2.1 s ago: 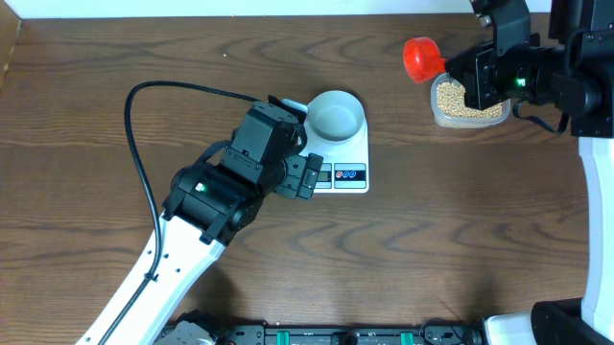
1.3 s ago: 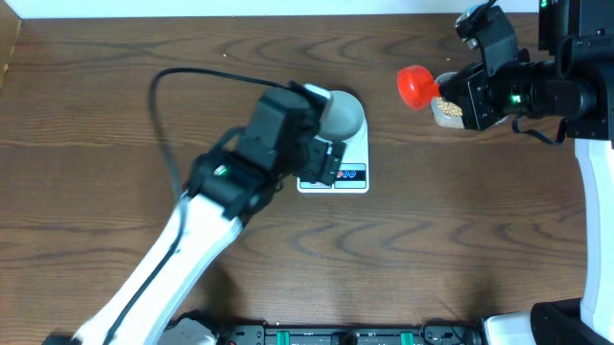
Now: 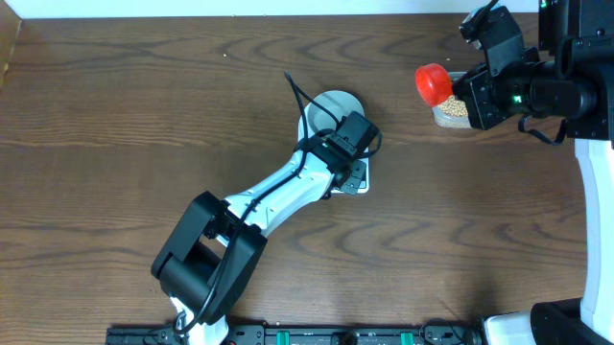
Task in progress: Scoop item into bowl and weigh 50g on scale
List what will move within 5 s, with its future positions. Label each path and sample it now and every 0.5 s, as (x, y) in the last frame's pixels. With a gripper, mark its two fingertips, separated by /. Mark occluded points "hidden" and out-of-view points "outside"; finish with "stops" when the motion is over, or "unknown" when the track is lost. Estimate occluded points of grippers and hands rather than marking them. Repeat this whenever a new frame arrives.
red measuring scoop: (436, 85) (436, 85) (436, 85) (437, 85) (437, 88) (437, 89) (437, 91) (437, 93) (438, 92) (439, 78) (441, 64)
robot's left gripper: (340, 172)/(341, 173) (336, 168)/(337, 169) (336, 169)/(337, 169) (335, 173)/(336, 174) (342, 173)/(344, 174) (340, 173)/(341, 174) (340, 172)/(342, 173) (339, 173)/(340, 173) (339, 172)/(340, 173) (331, 161)/(333, 162) (327, 162)/(328, 163)

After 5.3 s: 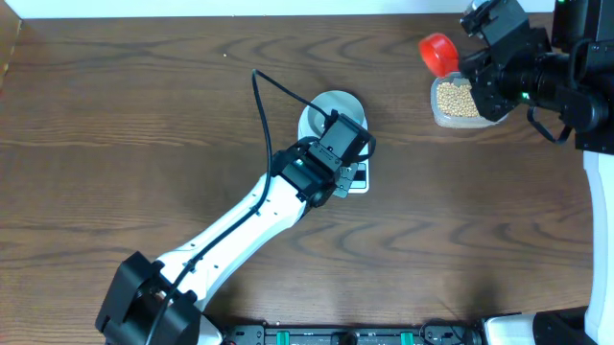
robot's left gripper: (329, 162)/(331, 163) (335, 179)/(336, 180) (340, 174)/(342, 175) (337, 172)/(338, 172) (336, 172)/(338, 172) (338, 170)/(340, 171) (339, 171)/(340, 172) (336, 166)/(337, 166) (335, 174)/(336, 175) (339, 164)/(341, 164) (339, 158)/(340, 158)

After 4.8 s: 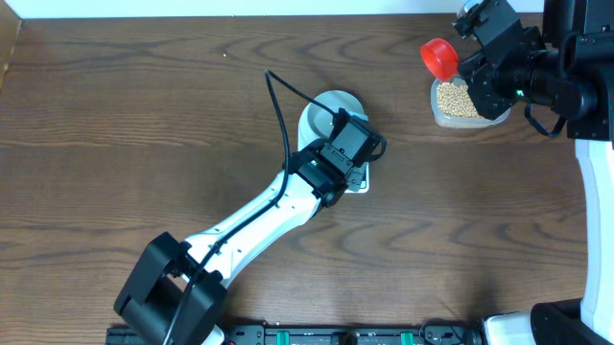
red measuring scoop: (441, 59) (442, 58) (442, 52) (442, 53) (441, 45) (436, 31) (439, 46) (462, 43) (476, 57) (490, 79) (489, 87)
robot's left gripper: (340, 156)/(341, 157) (337, 160)/(338, 161) (273, 151)/(275, 152) (253, 155)/(296, 177) stops
robot's right gripper: (462, 69)/(462, 69) (462, 67)/(462, 67) (462, 62)/(462, 62) (462, 63)/(462, 63) (462, 63)/(462, 63) (458, 44)/(458, 44) (456, 60)/(456, 60) (474, 55)/(474, 55) (483, 59)/(483, 59) (493, 69)/(493, 69) (480, 78)/(480, 78)

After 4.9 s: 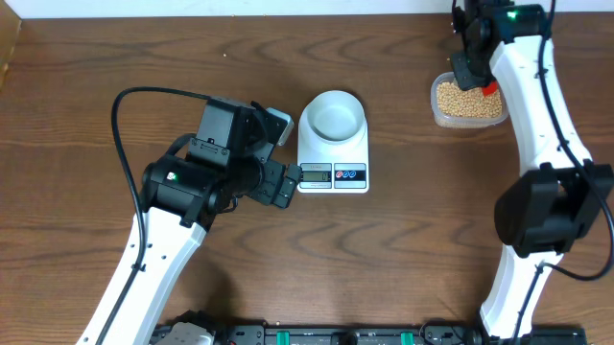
red measuring scoop: (488, 85) (490, 93) (479, 101) (469, 101) stops
robot's right gripper: (481, 75)/(481, 75) (483, 82)/(483, 82) (466, 95)/(466, 95) (455, 95)/(455, 95) (461, 93)/(461, 93) (462, 95)/(462, 95) (470, 93)/(470, 93) (472, 95)/(472, 95) (477, 102)/(477, 102) (485, 106)/(485, 106) (485, 105)/(485, 105)

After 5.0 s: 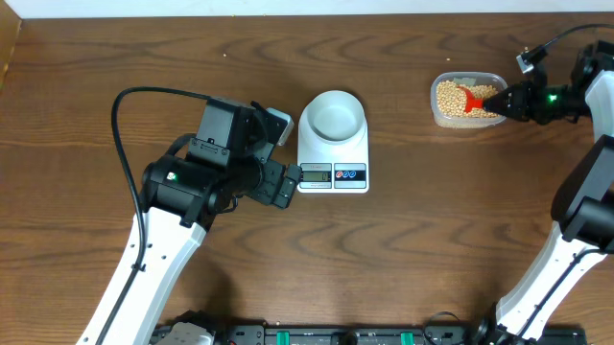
red measuring scoop: (466, 100) (474, 98) (473, 89) (482, 77) (472, 67) (427, 68) (398, 81) (369, 94) (349, 102) (344, 105) (341, 106)
robot's right gripper: (485, 105)/(485, 105) (501, 101)/(501, 101) (501, 93)/(501, 93) (514, 87)/(514, 87) (514, 78)/(514, 78) (440, 72)/(440, 72) (386, 79)/(386, 79) (376, 99)/(376, 99) (376, 91)/(376, 91) (373, 97)/(373, 97) (363, 101)/(363, 101)

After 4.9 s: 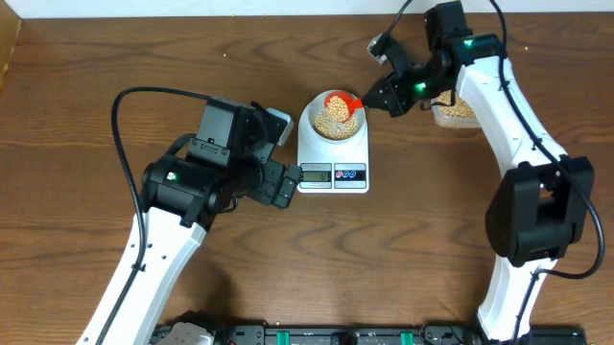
red measuring scoop: (341, 106) (341, 105) (335, 106) (335, 100) (335, 94) (335, 87) (367, 80) (400, 72) (433, 64) (463, 82) (494, 100)
robot's right gripper: (364, 101)/(364, 101) (362, 101)/(362, 101) (357, 101)/(357, 101) (364, 95)/(364, 95) (354, 101)/(354, 101) (351, 89)/(351, 89) (352, 102)/(352, 102) (345, 100)/(345, 100) (449, 71)/(449, 71) (516, 92)/(516, 92) (493, 88)/(493, 88)

